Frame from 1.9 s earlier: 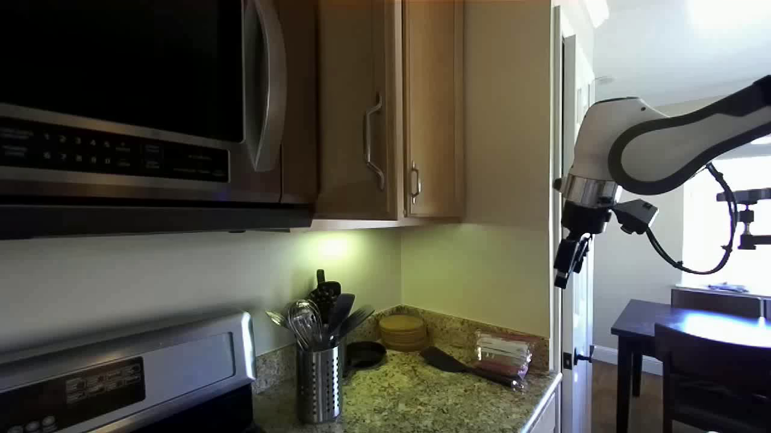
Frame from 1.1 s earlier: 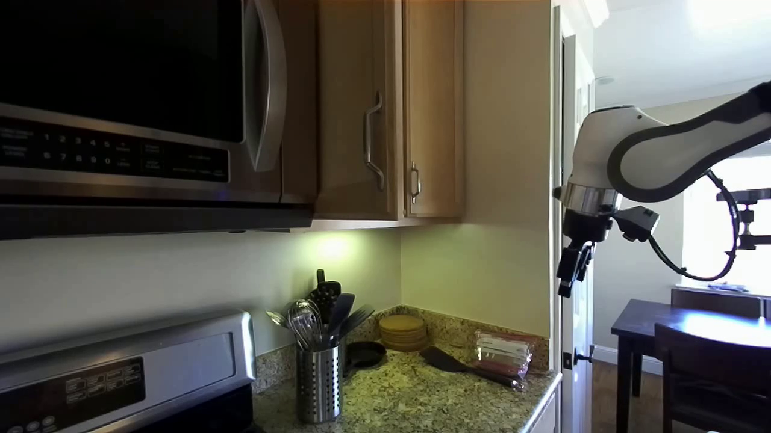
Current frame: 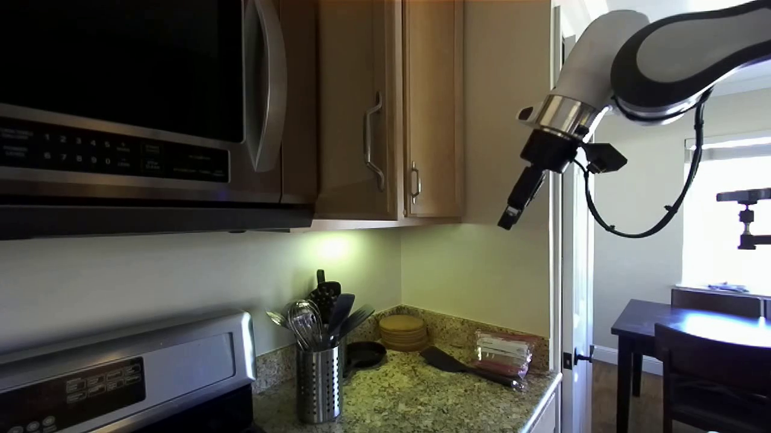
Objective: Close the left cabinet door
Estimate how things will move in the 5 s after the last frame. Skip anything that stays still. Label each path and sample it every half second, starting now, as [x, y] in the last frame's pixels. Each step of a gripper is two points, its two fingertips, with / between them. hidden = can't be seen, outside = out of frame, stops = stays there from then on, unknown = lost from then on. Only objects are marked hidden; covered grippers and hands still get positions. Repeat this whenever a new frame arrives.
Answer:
wooden cabinet door with metal handle: [359, 109] [359, 109] [359, 109] [359, 109] [359, 109] [359, 109] [359, 109] [366, 109] [381, 109] [392, 109] [393, 108]
gripper: [509, 220]/[503, 226] [492, 189]/[487, 189] [491, 187]/[487, 187] [476, 163]/[473, 157] [454, 134]/[445, 117] [437, 107]/[424, 79] [416, 108]/[390, 86] [411, 107]/[382, 93] [430, 110]/[403, 104] [473, 127]/[447, 130] [486, 140]/[460, 147]

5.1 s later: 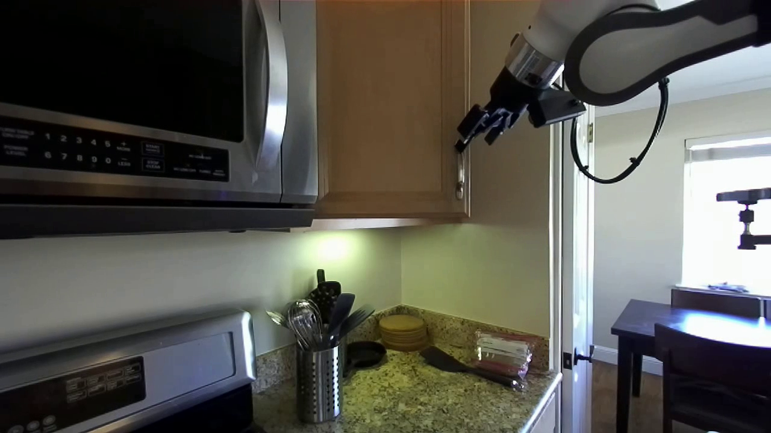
wooden cabinet door with metal handle: [393, 108] [394, 108] [395, 108] [395, 108] [394, 108] [391, 108] [386, 108] [380, 108] stops
gripper: [486, 141]/[459, 148] [483, 157]/[463, 164] [465, 162]/[456, 164] [440, 142]/[437, 142] [440, 123]/[439, 123] [451, 135]/[450, 135] [442, 159]/[441, 160] [430, 170]/[429, 171] [443, 214]/[437, 217] [487, 264]/[471, 275] [507, 289]/[487, 302]

